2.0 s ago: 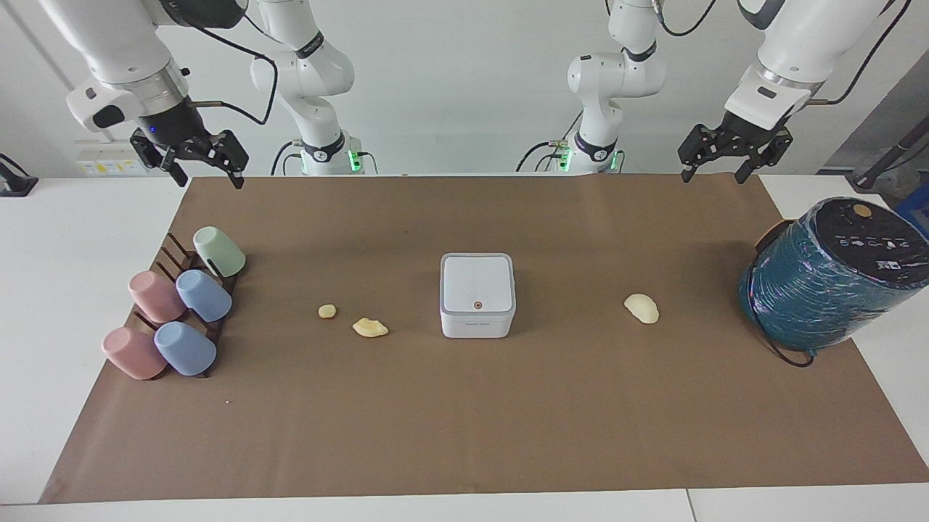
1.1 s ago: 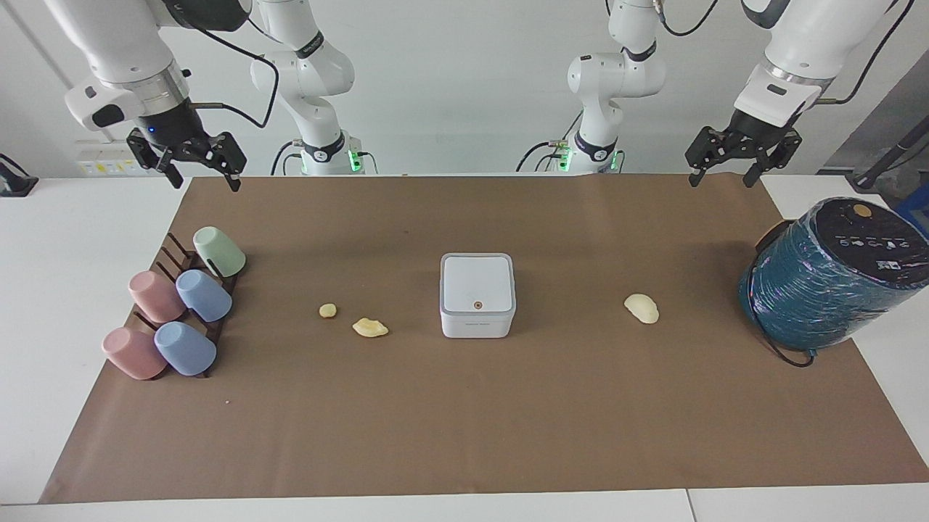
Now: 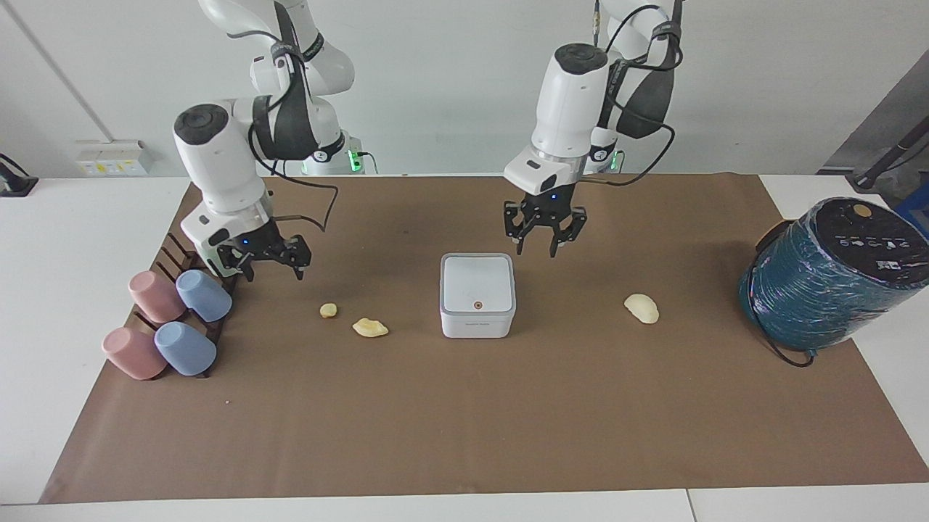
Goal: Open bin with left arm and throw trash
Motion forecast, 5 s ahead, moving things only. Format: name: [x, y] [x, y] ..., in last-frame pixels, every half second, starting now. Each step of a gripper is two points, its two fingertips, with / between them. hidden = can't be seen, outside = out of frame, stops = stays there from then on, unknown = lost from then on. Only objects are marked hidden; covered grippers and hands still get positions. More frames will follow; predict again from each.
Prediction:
small round beige scrap: [327, 310] [327, 310] [327, 310] [325, 311] [325, 303] [328, 280] [368, 271] [445, 282] hidden hidden hidden
robot's left gripper: [520, 252]/[551, 255] [499, 278]/[500, 278] [486, 301]/[487, 301] [477, 313]/[477, 313] [478, 309]/[478, 309] [503, 263]/[503, 263] [544, 254]/[545, 254] [579, 289]/[595, 286] [623, 315]/[657, 306] [627, 315]/[656, 306] [636, 311]/[645, 308]
robot's right gripper: [253, 279]/[299, 277] [292, 314]/[334, 310] [305, 314]/[344, 309] [322, 315]/[330, 314] [316, 309]/[320, 309] [311, 278]/[315, 278] [369, 275]/[373, 274] [448, 291]/[456, 291] [476, 282]/[494, 283] [457, 281]/[496, 282] [373, 293]/[418, 289]

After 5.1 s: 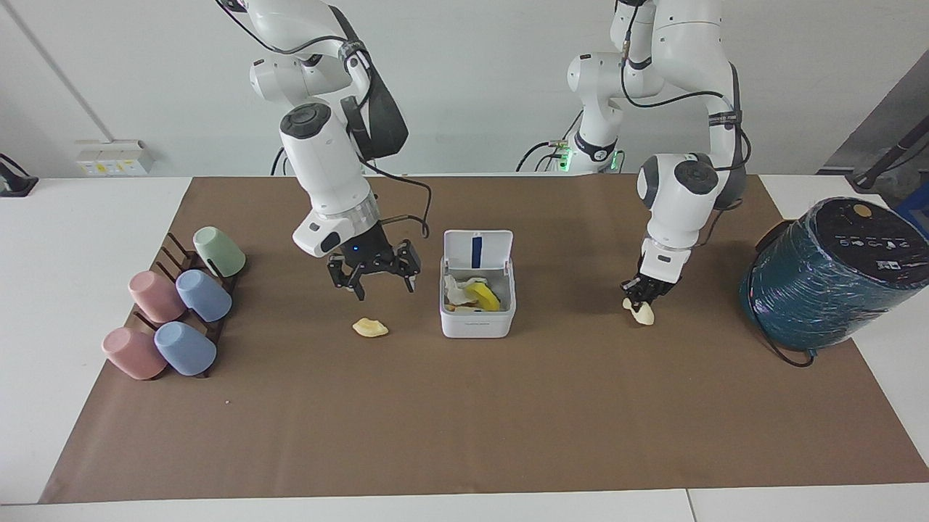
pale yellow crumpled scrap: [370, 328] [370, 328] [370, 328] [370, 328] [372, 331] [382, 313] [437, 293] [478, 276] [485, 274] [493, 289] [498, 290]
cream oval scrap: [640, 310] [601, 306] [546, 289] [496, 278] [475, 286] stops
robot's left gripper: [637, 312]/[645, 309] [600, 305]/[605, 304] [537, 284]/[542, 284] [493, 274]/[508, 275] [480, 267]/[524, 270] [532, 259]/[576, 258] [633, 242]/[680, 241] [695, 209]/[748, 209] [718, 194]/[774, 193] [713, 190]/[768, 189] [711, 184]/[763, 184]
robot's right gripper: [364, 297]/[410, 290] [338, 320]/[375, 295] [351, 342]/[380, 314] [355, 342]/[375, 321] [361, 334]/[365, 330] [374, 311]/[378, 309] [451, 283]/[455, 281] [475, 272]/[479, 271] [467, 275]/[485, 269] [459, 278]/[493, 267] [455, 278]/[497, 265]

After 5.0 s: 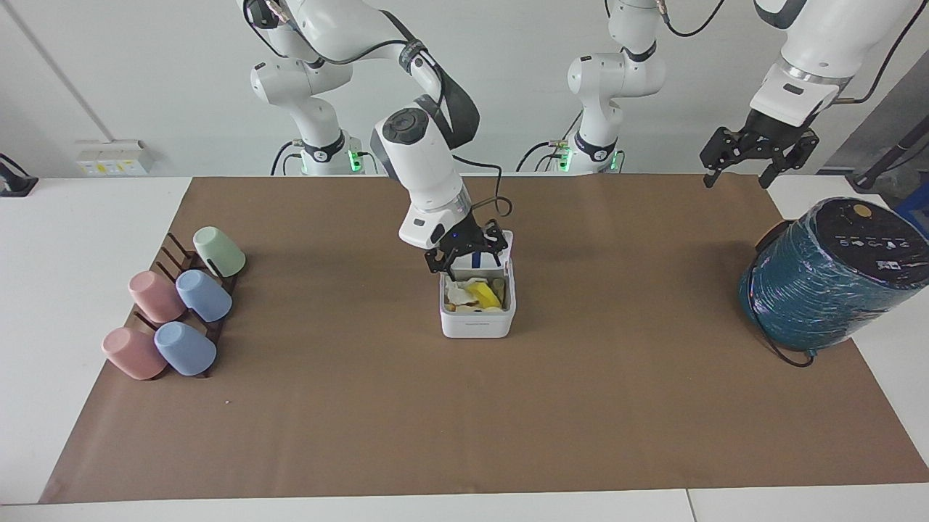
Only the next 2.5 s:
robot's right gripper: [455, 278]/[497, 265] [429, 291]/[474, 277] [304, 282]/[356, 279] [228, 226]/[280, 231] [178, 185]/[231, 190] [187, 193]/[239, 198]

